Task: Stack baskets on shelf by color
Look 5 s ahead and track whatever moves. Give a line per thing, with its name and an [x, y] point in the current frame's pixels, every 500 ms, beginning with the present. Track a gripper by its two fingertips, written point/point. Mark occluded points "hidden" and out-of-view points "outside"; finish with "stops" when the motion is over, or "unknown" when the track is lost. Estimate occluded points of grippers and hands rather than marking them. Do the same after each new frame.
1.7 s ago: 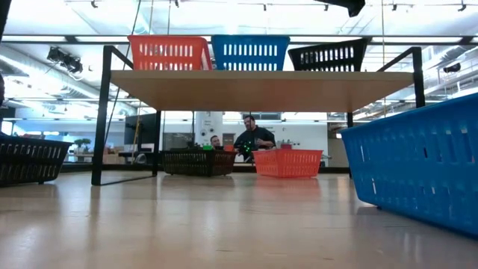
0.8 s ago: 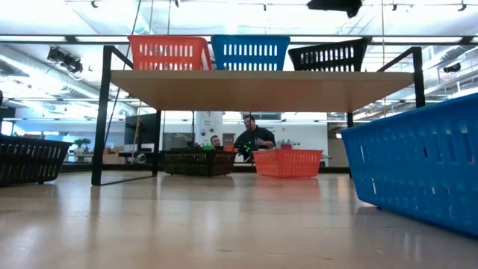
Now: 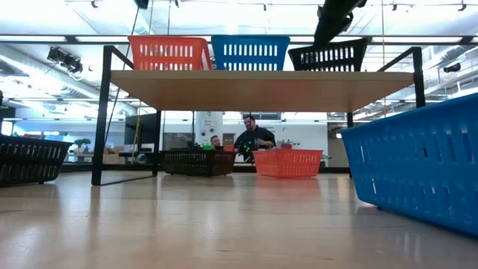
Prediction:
robot's right gripper: [316, 40]/[314, 50] [327, 61]/[325, 68] [331, 64]/[328, 68] [346, 63]/[345, 64] [352, 63]/[351, 63] [353, 63]/[351, 64] [345, 1]/[338, 13] outside outside outside outside

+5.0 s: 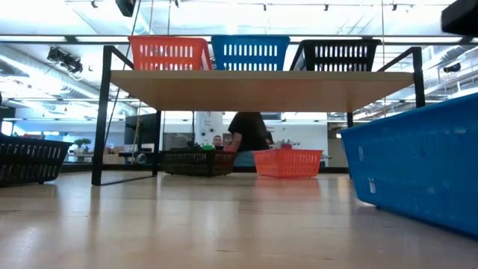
blue plastic basket: [423, 164] [389, 105] [355, 46] [249, 9] [229, 5] [233, 12] [245, 17] [252, 24] [252, 37] [252, 49] [252, 52]
robot's right gripper: outside outside outside outside outside [255, 16]/[255, 16] [264, 21]/[264, 21] [264, 22]/[263, 25] [270, 10]/[269, 16] outside outside

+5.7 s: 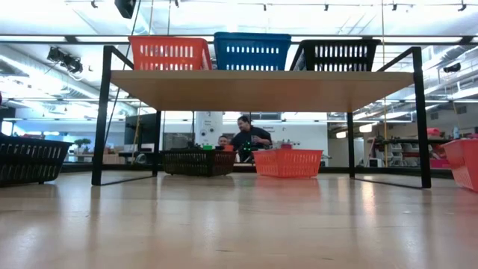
orange plastic basket: [466, 164] [466, 164] [466, 164] [466, 164] [468, 158] [470, 152] [473, 97] [454, 49] [416, 61] [354, 82] [310, 138]
robot's right gripper: outside outside outside outside outside outside outside outside outside outside/[473, 73] [379, 112]/[361, 111]

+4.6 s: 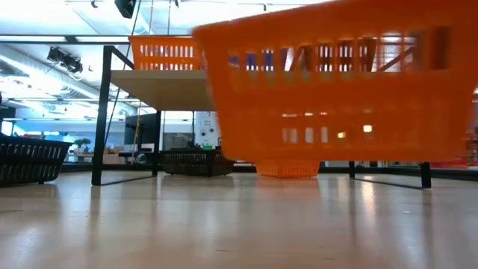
orange plastic basket: [341, 86] [302, 151] [300, 162] [300, 162] [301, 162] [291, 162] [262, 162] [239, 162] [230, 162] stops
robot's left gripper: outside outside outside outside outside outside outside outside outside [221, 4]/outside [200, 103]/[184, 94]
robot's right gripper: [436, 86]/[430, 85] [384, 118]/[353, 116] outside/[298, 32] [263, 26]/[278, 64] [282, 138]/[291, 146] [313, 161]/[295, 154] [290, 148]/[280, 147] [233, 128]/[230, 125] outside outside outside

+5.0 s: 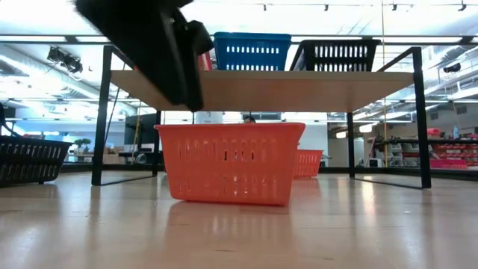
orange plastic basket: [230, 162] [210, 115] [191, 68] [178, 38] [170, 20] [168, 20] [170, 38] [171, 51] stops
robot's left gripper: [200, 103]/[184, 94] [201, 177]/[184, 187] [168, 88]/[168, 87] outside outside [168, 23]/[168, 23] [167, 32]/[166, 30] [146, 15]/[142, 9] outside outside outside

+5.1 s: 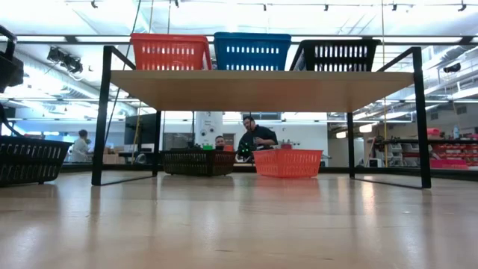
black plastic basket: [30, 160] hidden hidden hidden hidden hidden hidden hidden hidden [280, 11] [321, 29]
robot's right gripper: outside outside outside outside outside outside outside outside outside outside [322, 30]/[322, 30]

